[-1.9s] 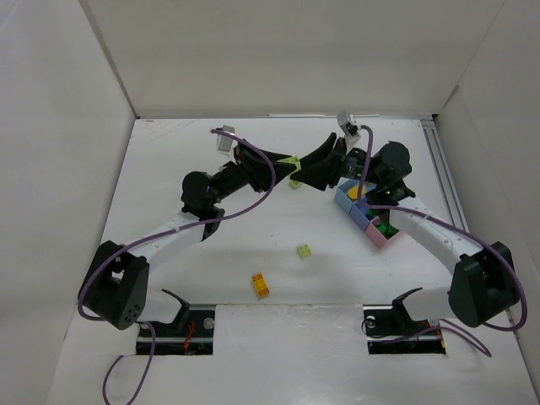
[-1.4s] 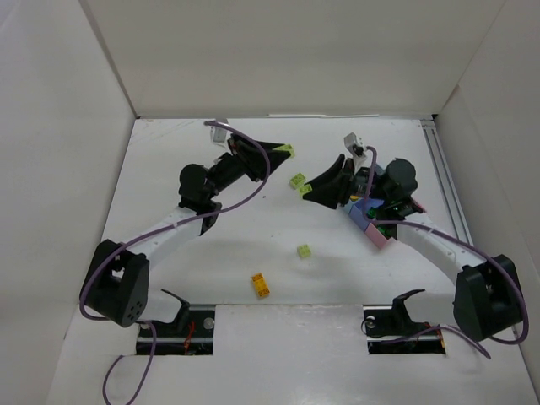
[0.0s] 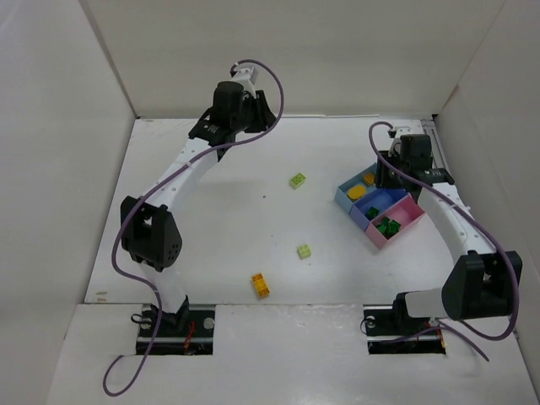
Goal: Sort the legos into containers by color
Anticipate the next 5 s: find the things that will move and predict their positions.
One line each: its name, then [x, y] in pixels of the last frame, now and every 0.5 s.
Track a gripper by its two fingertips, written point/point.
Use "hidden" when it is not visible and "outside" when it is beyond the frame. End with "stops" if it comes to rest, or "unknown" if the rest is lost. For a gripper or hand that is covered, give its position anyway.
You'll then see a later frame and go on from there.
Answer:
robot's left gripper: [267, 119]/[275, 119] [271, 127]/[279, 127] [275, 127]/[283, 127] [316, 144]/[323, 147] [363, 184]/[369, 190] [370, 183]/[376, 188] [374, 188]/[383, 195] [370, 188]/[386, 202] [288, 177]/[317, 183] [241, 224]/[270, 217] [234, 231]/[262, 221]
robot's right gripper: [376, 179]/[386, 179] [378, 185]/[389, 185] [375, 191]/[391, 192] [398, 180]/[420, 187] [431, 170]/[458, 187] [428, 186]/[458, 201] [428, 190]/[459, 205] [429, 190]/[459, 205] [376, 193]/[405, 192] [303, 236]/[322, 222] [296, 247]/[312, 235]

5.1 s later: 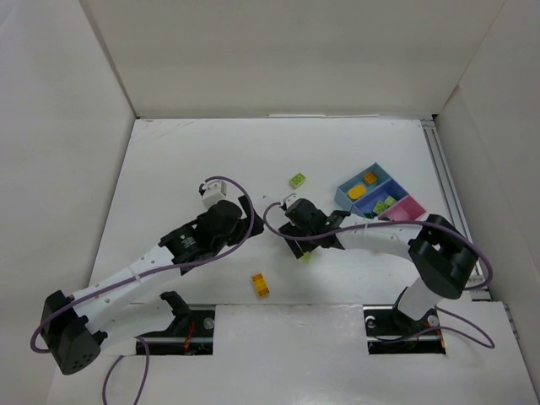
small lime green brick: [305, 256] [310, 256] hidden hidden hidden [375, 211] stops
lime green brick: [297, 181] [297, 181] [297, 181] [297, 181] [297, 181] [297, 181] hidden hidden [308, 183] [326, 187] [329, 192]
robot's left gripper: [234, 231]/[262, 221] [233, 231]/[261, 220] [232, 231]/[261, 221] [241, 217]/[272, 211] [266, 185]/[294, 187] [278, 180]/[303, 190] [282, 179]/[302, 190] [295, 180]/[301, 183] [301, 182]/[306, 187] [319, 189]/[324, 195] [324, 191]/[329, 198]
robot's right gripper: [295, 249]/[311, 237] [298, 256]/[312, 246] [307, 258]/[318, 252] [319, 246]/[331, 242] [369, 198]/[383, 199] [367, 197]/[392, 199] [379, 191]/[405, 195] [382, 193]/[409, 197] [353, 193]/[375, 193] [333, 191]/[348, 189] [328, 187]/[341, 187]

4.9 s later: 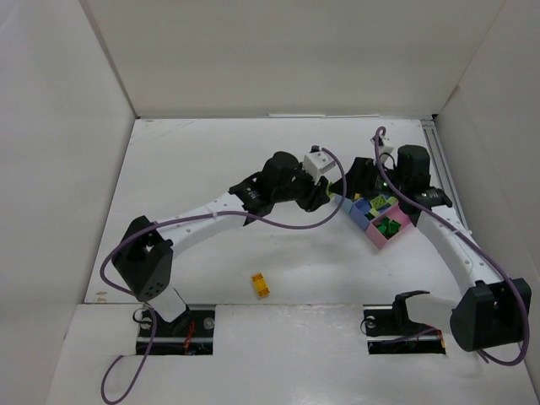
lime green brick: [329, 192] [330, 193] [324, 187] [368, 187] [380, 196] [376, 205] stops
long orange-yellow brick: [261, 285] [261, 285] [261, 285] [261, 285] [261, 285] [261, 285] [261, 285] [271, 276] hidden hidden hidden
robot's left gripper: [323, 191]/[329, 198] [324, 190]/[330, 197] [320, 180]/[336, 199] [295, 188]/[321, 205] [261, 242]/[290, 246] [252, 261]/[282, 260] [247, 289]/[273, 286] [263, 282]/[272, 282] [295, 209]/[304, 210] [350, 161]/[359, 164] [361, 168]/[369, 171]
robot's right gripper: [329, 187]/[343, 186] [328, 187]/[333, 187] [330, 185]/[331, 185] [372, 180]/[375, 181] [386, 190]/[390, 191] [373, 189]/[396, 193] [375, 186]/[398, 190] [374, 190]/[398, 194] [391, 185]/[416, 193] [413, 191]/[441, 203] [413, 194]/[441, 207]

